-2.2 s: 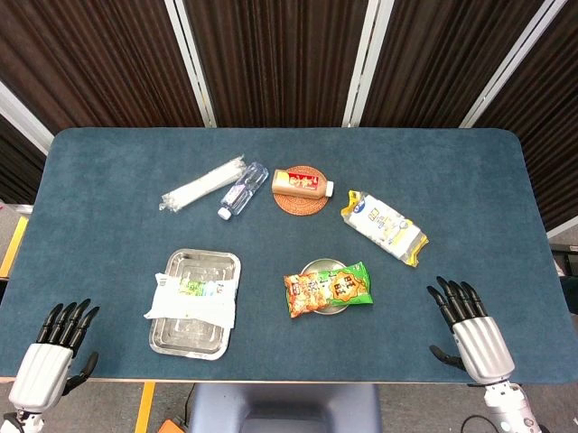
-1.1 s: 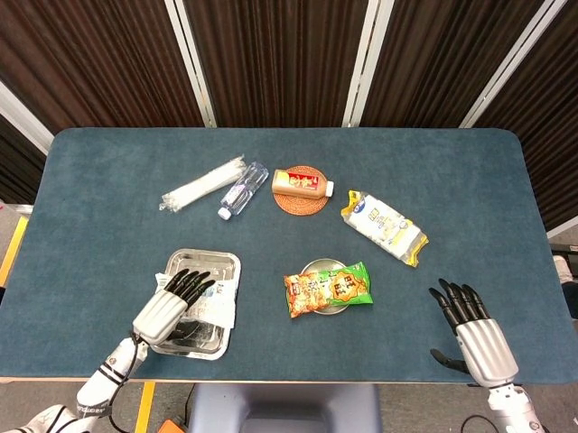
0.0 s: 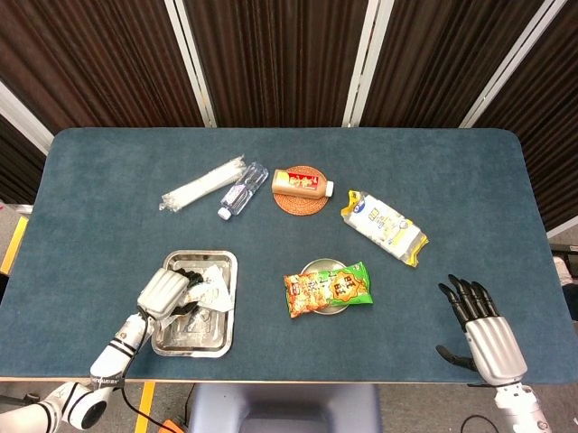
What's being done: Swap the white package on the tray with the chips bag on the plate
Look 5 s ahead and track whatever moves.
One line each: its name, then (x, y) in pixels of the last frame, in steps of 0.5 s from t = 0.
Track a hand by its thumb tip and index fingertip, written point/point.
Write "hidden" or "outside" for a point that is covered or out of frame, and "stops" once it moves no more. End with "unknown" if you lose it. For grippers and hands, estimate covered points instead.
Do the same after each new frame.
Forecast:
white package with green label: (193, 290) (239, 257) (266, 239) stops
green and orange chips bag: (327, 289) (327, 289) (327, 289) (327, 289) (327, 289) (327, 289) (326, 288) (326, 286) (321, 294) (288, 326) (282, 338)
left robot hand: (196, 304)/(202, 279) (239, 267)/(248, 243) (271, 248)/(284, 219) (268, 265)/(288, 227) (204, 304)/(219, 262) (117, 328)/(121, 281) (100, 329)/(100, 281) (95, 326)/(93, 278) (89, 322)/(83, 274) (89, 322)/(83, 274) (84, 321)/(78, 273)
right robot hand: (437, 346)/(440, 284) (435, 342)/(438, 279) (431, 342)/(431, 280) (425, 348)/(422, 286) (396, 346)/(387, 287) (351, 322)/(338, 268) (330, 308)/(315, 260) (327, 301)/(316, 263) (322, 304)/(314, 275) (292, 333)/(280, 306) (291, 335)/(273, 293)

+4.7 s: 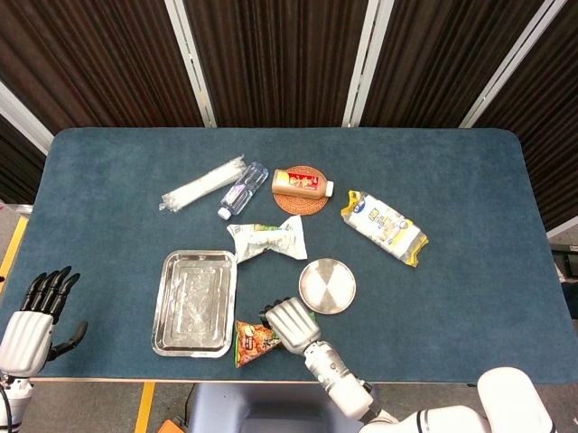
white package with green label: (268, 240) (268, 240) (268, 240) (268, 240) (268, 245) (319, 263) (333, 275) (328, 281) stops
green and orange chips bag: (274, 336) (288, 339) (305, 335) stops
left robot hand: (86, 322)/(79, 274) (83, 320)/(77, 272) (83, 318)/(77, 271) (76, 316)/(68, 267) (77, 317)/(70, 269) (85, 321)/(80, 273) (88, 323)/(84, 275) (88, 324)/(85, 276) (137, 345)/(141, 296) (228, 373)/(249, 323) (296, 357)/(314, 307)
right robot hand: (275, 343)/(263, 318) (301, 330)/(280, 276) (293, 279)/(284, 221) (264, 267)/(255, 213) (263, 252)/(257, 224) (314, 268)/(308, 238) (329, 281)/(318, 239) (329, 292)/(316, 236) (399, 316)/(397, 255) (451, 326)/(459, 261) (466, 325)/(478, 258)

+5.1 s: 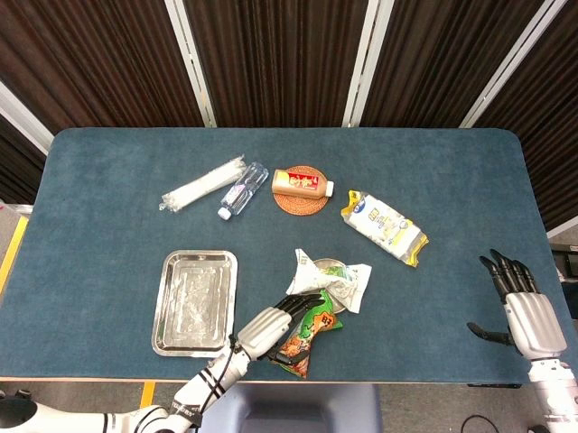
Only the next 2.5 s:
green and orange chips bag: (305, 335) (305, 335) (305, 336) (300, 344) (275, 335) (245, 310)
left robot hand: (308, 352)/(324, 301) (321, 343)/(335, 293) (313, 344)/(326, 299) (305, 349)/(312, 323) (281, 338)/(287, 315) (252, 316)/(257, 292)
right robot hand: (468, 324)/(480, 257) (470, 321)/(481, 254) (468, 326)/(479, 258) (467, 326)/(478, 259) (464, 329)/(473, 262) (461, 332)/(469, 264)

